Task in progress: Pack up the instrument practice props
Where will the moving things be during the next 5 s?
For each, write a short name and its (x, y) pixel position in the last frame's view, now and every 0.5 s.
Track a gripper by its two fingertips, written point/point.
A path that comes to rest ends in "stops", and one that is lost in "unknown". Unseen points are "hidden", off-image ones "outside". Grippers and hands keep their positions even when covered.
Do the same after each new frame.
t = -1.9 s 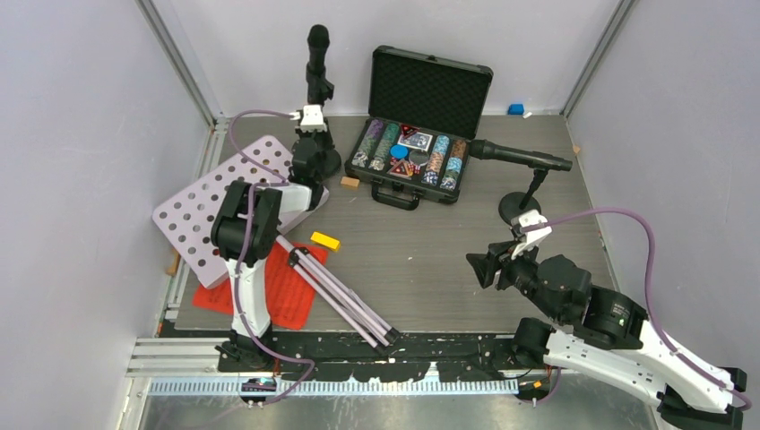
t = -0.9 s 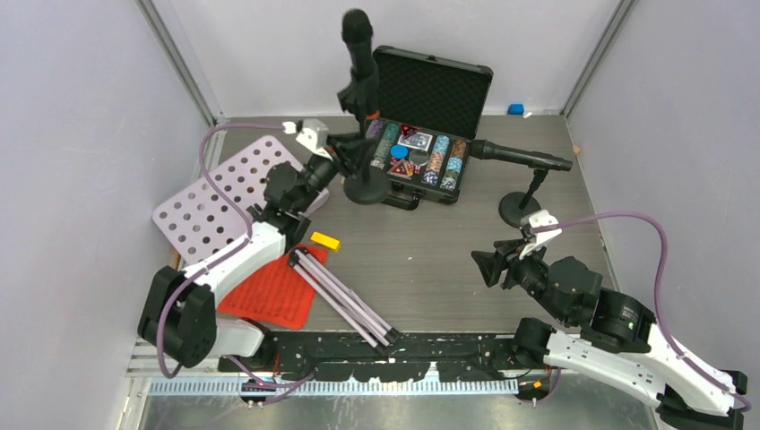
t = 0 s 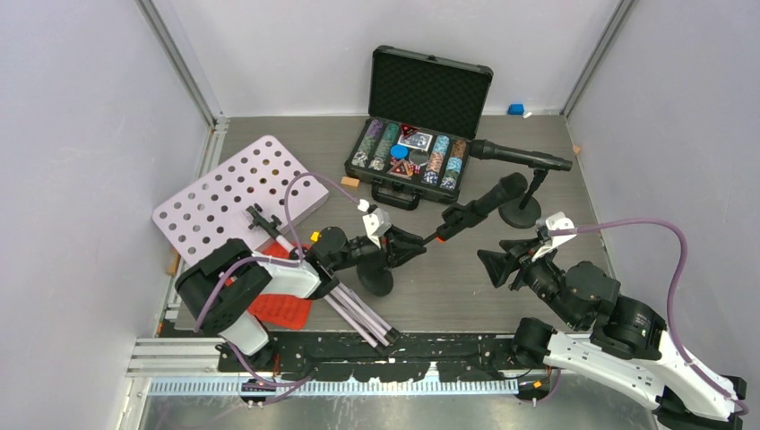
black microphone with orange end: (484, 205) (481, 230) (479, 247) (479, 247) (479, 247) (479, 247) (478, 247) (474, 239) (460, 230) (464, 230) (469, 229)
black round-base microphone stand: (414, 251) (420, 266) (424, 277) (424, 277) (424, 277) (424, 278) (423, 278) (414, 264) (410, 262) (418, 266) (425, 271)
robot's left gripper: (422, 238)/(425, 245) (423, 228)/(423, 229) (426, 227)/(426, 228) (435, 233)/(442, 245) (416, 266)/(430, 279) (426, 279)/(435, 286) (429, 280)/(434, 284) (424, 257)/(429, 263) (415, 254)/(420, 260) (413, 255)/(418, 264) (423, 258)/(427, 266)
robot's right gripper: (479, 251)/(499, 241) (477, 240)/(500, 236) (503, 230)/(526, 234) (500, 234)/(524, 238) (503, 234)/(527, 239) (505, 235)/(529, 239) (506, 235)/(530, 240) (510, 235)/(533, 240) (490, 244)/(514, 255) (486, 238)/(505, 257) (473, 246)/(489, 268)

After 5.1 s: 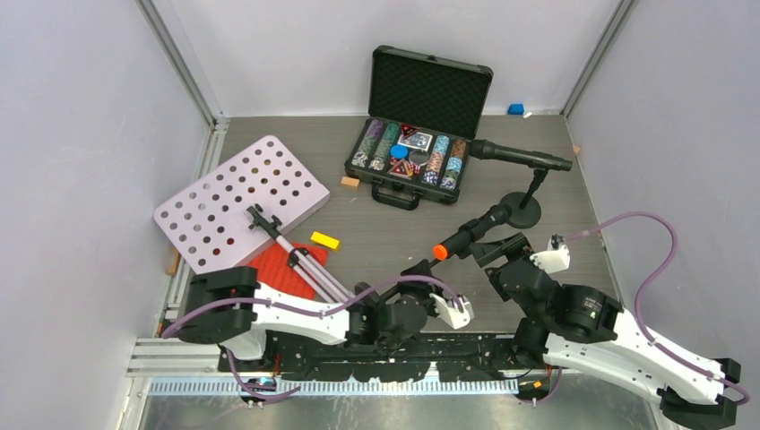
black microphone with orange end: (473, 230) (487, 235) (491, 243) (493, 249) (497, 256) (501, 260) (504, 262) (507, 257) (524, 234) (507, 214) (470, 213)
black round-base microphone stand: (426, 276) (427, 285) (430, 293) (432, 296) (435, 300) (438, 303) (441, 305) (444, 305) (455, 264) (461, 252) (451, 254)
robot's left gripper: (427, 260)/(430, 268) (439, 268)/(442, 273) (444, 279)/(446, 283) (445, 283)/(445, 288) (448, 287)/(448, 291) (452, 292)/(450, 295) (453, 294)/(450, 297) (455, 284)/(453, 298) (463, 313)/(480, 336) (410, 266)/(451, 302) (362, 224)/(396, 248)
robot's right gripper: (473, 246)/(488, 268) (484, 243)/(498, 266) (489, 242)/(504, 264) (496, 235)/(510, 258) (492, 243)/(506, 268) (491, 251)/(503, 273) (489, 257)/(497, 274) (493, 251)/(500, 266) (504, 230)/(511, 242) (483, 217)/(500, 220) (451, 232)/(469, 220)

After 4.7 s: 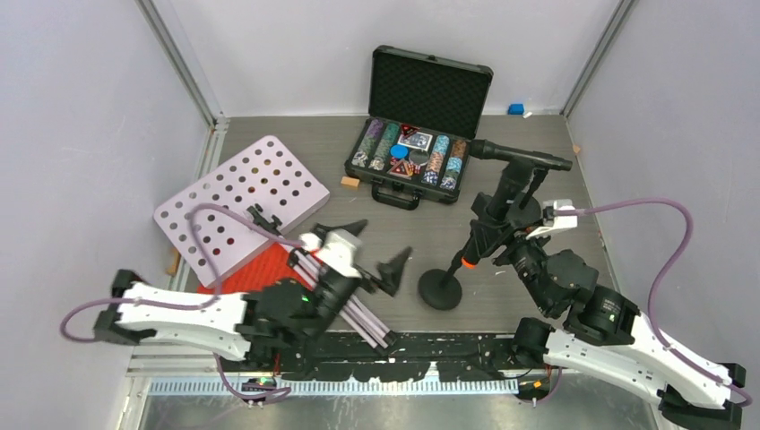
black microphone with orange end: (496, 209) (458, 215) (420, 221) (417, 219) (438, 234) (439, 235) (439, 231) (440, 234) (438, 235) (442, 234) (449, 247)
black round-base microphone stand: (462, 254) (446, 254) (431, 254) (413, 252) (421, 260) (422, 260) (422, 259) (422, 259) (422, 259) (423, 260) (431, 267)
robot's left gripper: (373, 224)/(415, 251) (369, 229)/(401, 254) (373, 238)/(400, 264) (352, 238)/(380, 262) (353, 239)/(383, 260) (368, 239)/(397, 262) (375, 237)/(402, 260) (374, 238)/(401, 260) (372, 238)/(399, 260) (372, 238)/(399, 259) (386, 232)/(403, 261)
robot's right gripper: (474, 220)/(493, 219) (438, 239)/(454, 224) (414, 254)/(424, 232) (408, 237)/(420, 219) (424, 257)/(442, 228) (431, 254)/(455, 229) (431, 244)/(457, 224) (410, 261)/(435, 236) (420, 241)/(447, 224) (424, 242)/(442, 229) (431, 258)/(445, 240)

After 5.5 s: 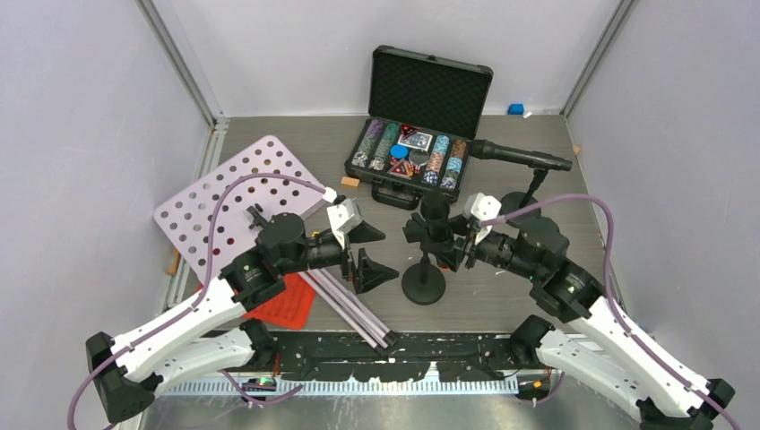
black microphone with orange end: (438, 230) (422, 218) (407, 205) (416, 212) (421, 207) stops
black round-base microphone stand: (425, 260) (412, 256) (399, 252) (404, 246) stops
robot's left gripper: (385, 236)/(398, 271) (363, 228)/(382, 263) (357, 226)/(377, 260) (356, 226)/(377, 260) (370, 229)/(389, 261) (367, 214)/(386, 251) (361, 170)/(377, 206) (390, 168)/(393, 206) (401, 171)/(395, 207) (407, 181)/(402, 217) (407, 190)/(402, 224)
robot's right gripper: (424, 244)/(434, 225) (405, 228)/(409, 209) (398, 223)/(400, 204) (405, 229)/(410, 208) (417, 241)/(430, 208) (438, 251)/(456, 220) (452, 265)/(470, 237) (452, 269)/(470, 243) stops

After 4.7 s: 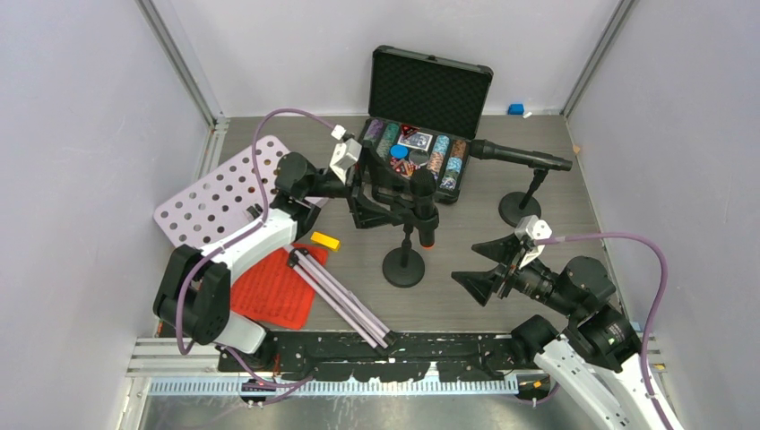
black microphone with orange end: (425, 208) (425, 208) (425, 208) (425, 208) (425, 207) (428, 209) (445, 246) (449, 276) stops
black round-base microphone stand: (406, 244) (406, 244) (406, 244) (406, 244) (406, 244) (407, 244) (409, 249) (404, 252) (401, 252) (398, 254) (395, 255)
robot's left gripper: (408, 183)/(402, 218) (408, 192)/(402, 225) (409, 198)/(403, 231) (409, 201)/(404, 229) (410, 200)/(405, 228) (410, 206)/(408, 221) (412, 208)/(410, 218) (412, 208)/(408, 222) (409, 210)/(404, 225) (400, 213)/(398, 230) (392, 216)/(393, 234)
robot's right gripper: (453, 271)/(472, 246) (453, 272)/(472, 246) (454, 273)/(473, 247) (456, 263)/(474, 236) (438, 229)/(458, 199) (426, 221)/(443, 190) (413, 212)/(430, 183) (448, 209)/(473, 191) (463, 230)/(491, 237) (443, 274)/(472, 282) (442, 285)/(457, 287)

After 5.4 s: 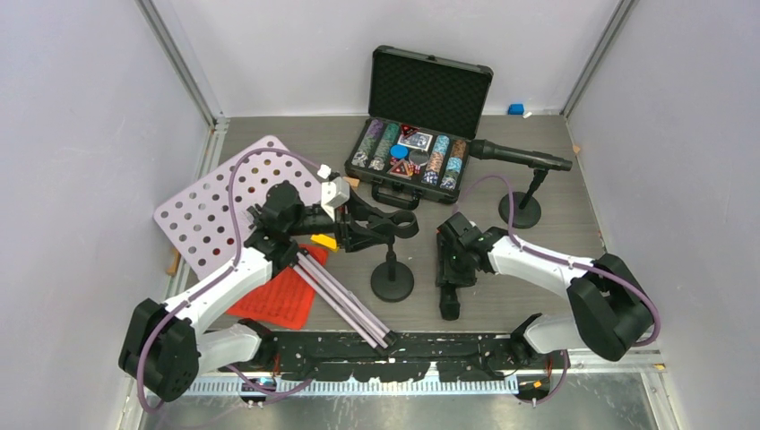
black microphone with orange end: (447, 274) (445, 268) (444, 261) (432, 249) (408, 237) (395, 232) stops
robot's left gripper: (385, 218)/(387, 237) (380, 208)/(386, 242) (370, 213)/(376, 251) (335, 223)/(355, 250) (318, 232)/(343, 248) (309, 232)/(336, 247) (322, 234)/(345, 255) (340, 231)/(358, 254) (374, 250)/(392, 277) (386, 239)/(404, 264) (398, 243)/(399, 245)
robot's right gripper: (440, 284)/(454, 285) (444, 277)/(458, 278) (449, 271)/(463, 271) (427, 263)/(439, 258) (408, 246)/(417, 238) (392, 242)/(411, 224) (403, 204)/(430, 189) (437, 189)/(468, 177) (452, 192)/(484, 176) (453, 203)/(484, 186) (453, 208)/(484, 191)

